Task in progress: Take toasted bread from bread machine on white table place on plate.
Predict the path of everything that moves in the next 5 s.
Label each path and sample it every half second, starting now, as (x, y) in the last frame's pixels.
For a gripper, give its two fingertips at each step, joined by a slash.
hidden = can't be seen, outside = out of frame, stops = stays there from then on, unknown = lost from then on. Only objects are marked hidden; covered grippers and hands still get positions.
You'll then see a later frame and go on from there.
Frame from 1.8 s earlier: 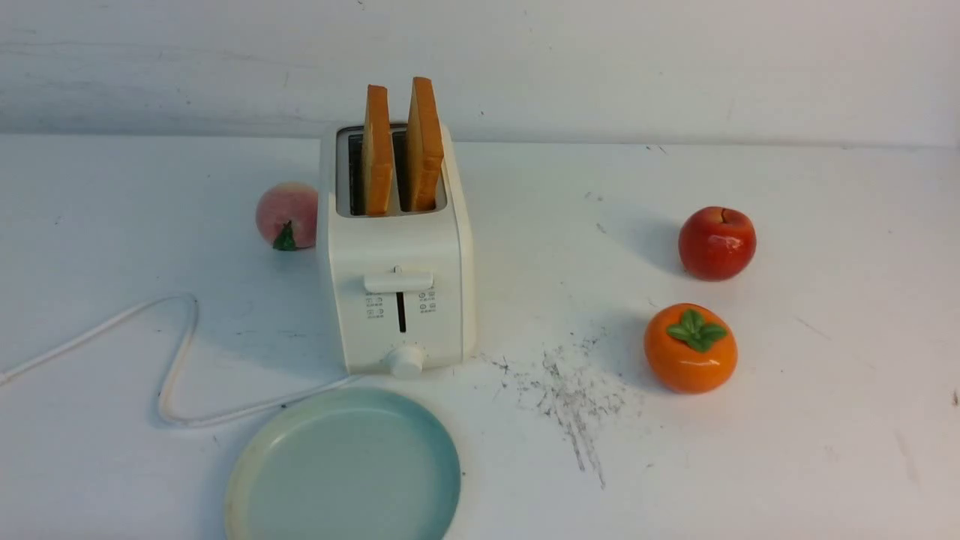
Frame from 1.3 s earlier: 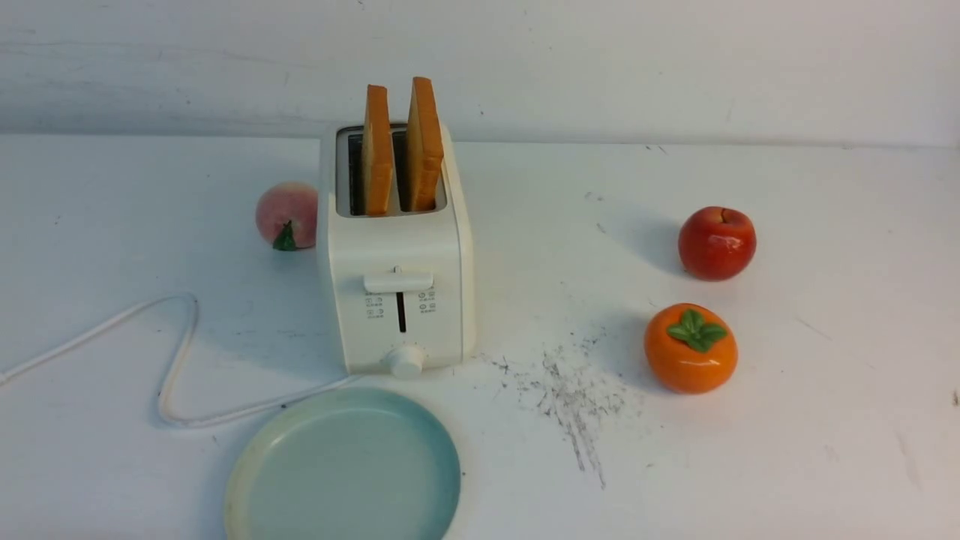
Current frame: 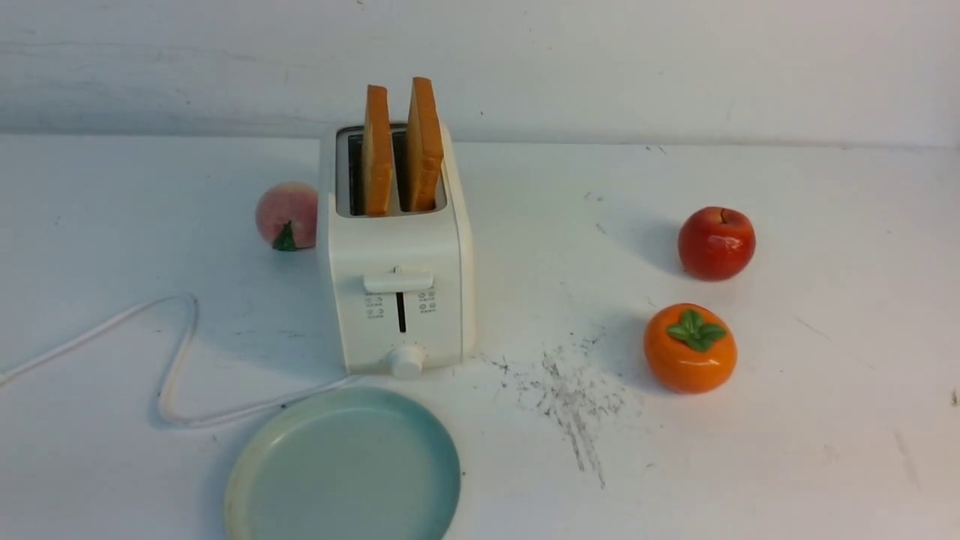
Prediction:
slice of toast: (378, 158) (378, 158) (378, 158) (378, 158) (360, 112) (281, 171) (366, 429) (374, 451) (361, 478) stops
light blue plate: (343, 478) (343, 478) (343, 478) (343, 478) (343, 478) (343, 478) (343, 478) (356, 473) stops
robot's left gripper: outside (189, 341)/(189, 341) (335, 136)/(339, 136) (355, 146)/(410, 146) (345, 84)/(355, 85) (241, 139)/(254, 138) (335, 416)/(344, 413) (338, 459)/(370, 451) (168, 509)/(218, 508) outside outside
robot's right gripper: outside outside outside outside outside outside outside (957, 371)/outside (907, 276)/(911, 277) (582, 197)/(588, 197) (426, 124)/(479, 132)

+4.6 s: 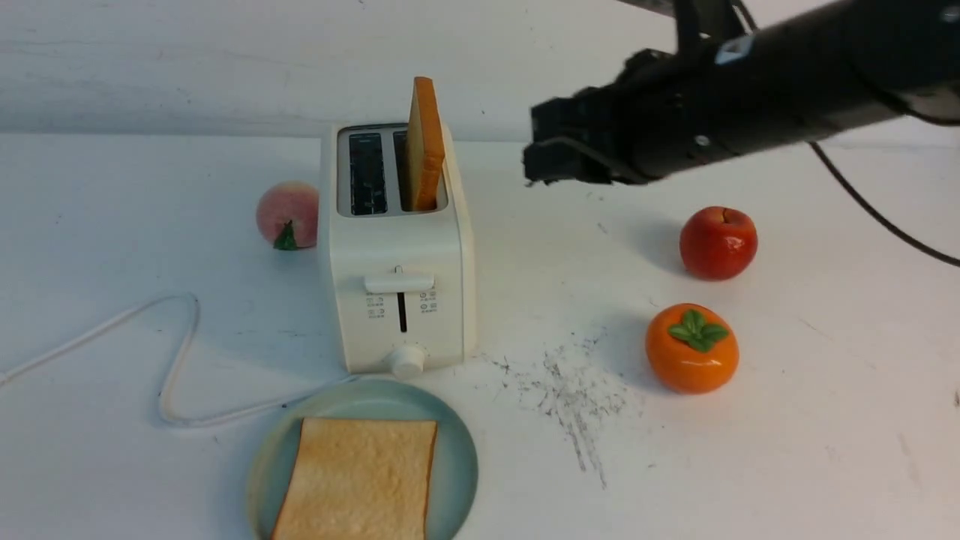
slice of toast: (425, 153) (425, 140) (437, 139) (455, 234) (344, 459) (336, 449) (351, 453) (374, 453) stops
robot's right gripper: (529, 166)/(544, 166) (418, 127)/(469, 136) (455, 45)/(464, 46) (485, 178)/(494, 176) (344, 408)/(352, 404) (358, 402)/(365, 400) (368, 425)/(392, 413) (477, 349)/(520, 311) (928, 85)/(929, 85) outside outside

